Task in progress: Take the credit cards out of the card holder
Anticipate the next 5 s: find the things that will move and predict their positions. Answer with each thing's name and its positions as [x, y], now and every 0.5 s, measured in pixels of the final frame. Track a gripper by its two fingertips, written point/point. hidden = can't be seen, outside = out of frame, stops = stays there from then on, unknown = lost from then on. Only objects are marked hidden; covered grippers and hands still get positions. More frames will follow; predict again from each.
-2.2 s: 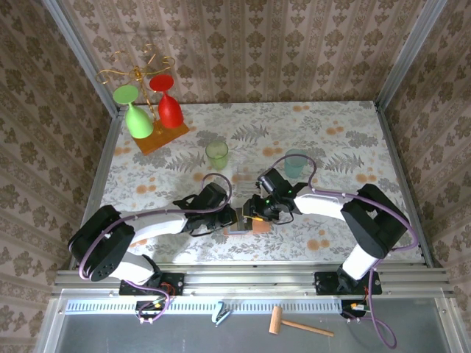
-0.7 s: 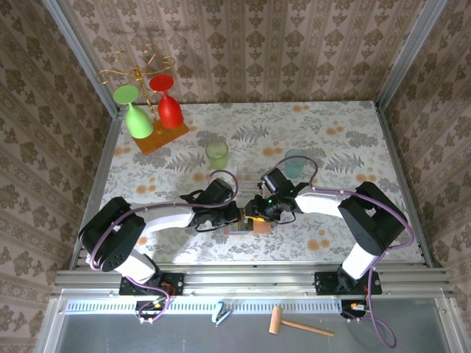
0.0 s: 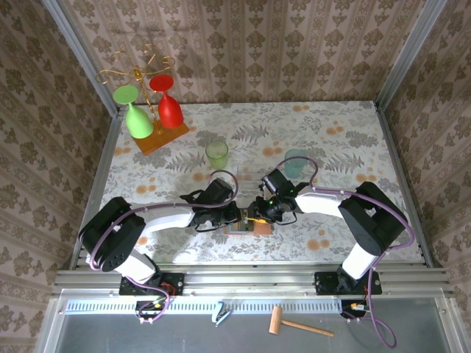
black credit card: [244, 219] [244, 219] [245, 219] [245, 219] [246, 219] [252, 219] [255, 219] [255, 218] stops
robot's left gripper: [238, 218]/[239, 217] [238, 218]/[239, 217] [237, 218]/[239, 218] [237, 218]/[239, 218] [237, 218]/[239, 217] [237, 218]/[239, 218] [237, 218]/[239, 218] [237, 218]/[240, 217] [236, 216]/[239, 214] [235, 214]/[238, 213] [231, 210]/[234, 209]
robot's right gripper: [249, 217]/[256, 219] [250, 216]/[254, 218] [250, 217]/[252, 218] [250, 217]/[252, 218] [252, 216]/[252, 217] [260, 217]/[260, 217] stops

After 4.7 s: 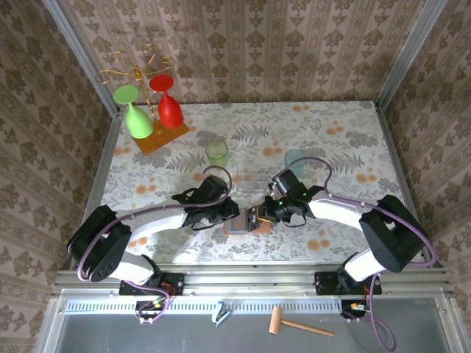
black credit card: [254, 218] [256, 213] [257, 201] [256, 188] [254, 175] [254, 176] [253, 182] stops
robot's left gripper: [234, 213]/[237, 211] [227, 208]/[230, 207] [220, 206]/[222, 205] [213, 208]/[216, 206] [210, 206]/[212, 205] [208, 206]/[211, 204] [208, 206]/[211, 204] [208, 206]/[211, 204] [209, 206]/[212, 204] [215, 209]/[218, 207] [224, 213]/[227, 212]
robot's right gripper: [258, 217]/[259, 217] [260, 211]/[260, 211] [261, 200]/[261, 200] [261, 183]/[261, 183] [258, 169]/[258, 169] [254, 169]/[254, 169] [254, 177]/[254, 177] [254, 181]/[254, 181] [253, 181]/[253, 178] [253, 174]/[255, 168] [250, 189]/[252, 187]

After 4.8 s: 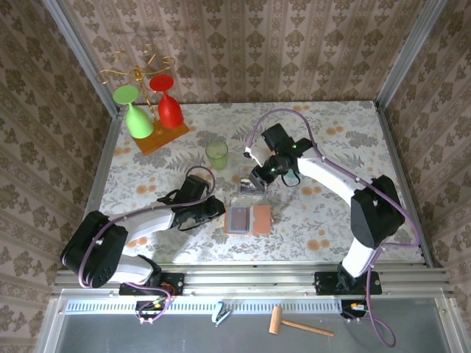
robot's left gripper: [221, 212]/[224, 210] [226, 214]/[229, 213] [226, 218]/[227, 217] [225, 219]/[227, 218] [225, 220]/[226, 219] [225, 220]/[226, 219] [225, 220]/[226, 219] [224, 220]/[225, 219] [229, 212]/[231, 211] [235, 215]/[237, 214] [237, 215]/[239, 214]
robot's right gripper: [252, 181]/[255, 177] [253, 197]/[255, 197] [245, 206]/[248, 207] [241, 213]/[245, 214] [236, 216]/[243, 218] [238, 217]/[245, 218] [241, 217]/[249, 219] stops

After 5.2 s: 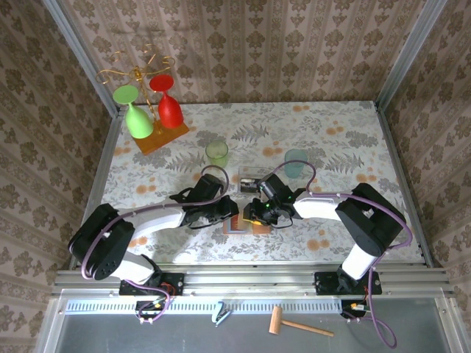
robot's left gripper: [236, 212]/[238, 211] [234, 216]/[236, 215] [236, 216]/[238, 215] [241, 212]/[243, 211] [252, 209]/[254, 208] [259, 213]/[261, 212] [258, 208]/[260, 208] [239, 209]/[241, 208] [233, 210]/[235, 209] [234, 214]/[235, 213] [234, 215]/[235, 214]
robot's right gripper: [244, 218]/[251, 220] [244, 218]/[251, 220] [244, 216]/[251, 219] [254, 209]/[262, 212] [271, 204]/[279, 208] [279, 208]/[286, 212] [277, 208]/[283, 212] [259, 208]/[266, 211] [241, 209]/[248, 212] [241, 214]/[246, 216] [241, 215]/[245, 216]

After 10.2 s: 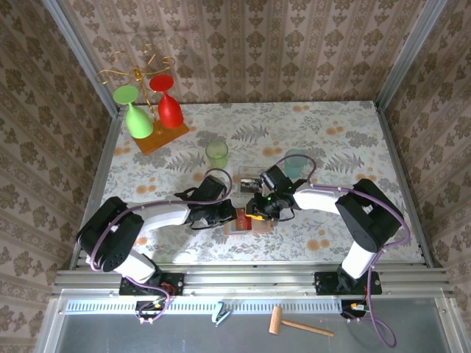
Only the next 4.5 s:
red credit card: [244, 219] [244, 219] [246, 218] [249, 219] [252, 219] [255, 219] [255, 218] [256, 213] [259, 199] [261, 189]
robot's left gripper: [234, 218]/[236, 217] [235, 218]/[236, 217] [235, 217]/[237, 217] [235, 217]/[237, 217] [235, 217]/[237, 217] [235, 217]/[237, 217] [235, 216]/[236, 215] [234, 215]/[235, 214] [229, 212]/[231, 212] [226, 212]/[227, 211]
robot's right gripper: [247, 214]/[252, 215] [247, 215]/[251, 216] [250, 214]/[251, 215] [260, 212]/[261, 212] [261, 213]/[262, 214] [256, 215]/[259, 216] [257, 217]/[258, 217] [259, 212]/[259, 212] [261, 196]/[261, 196] [262, 187]/[262, 187]

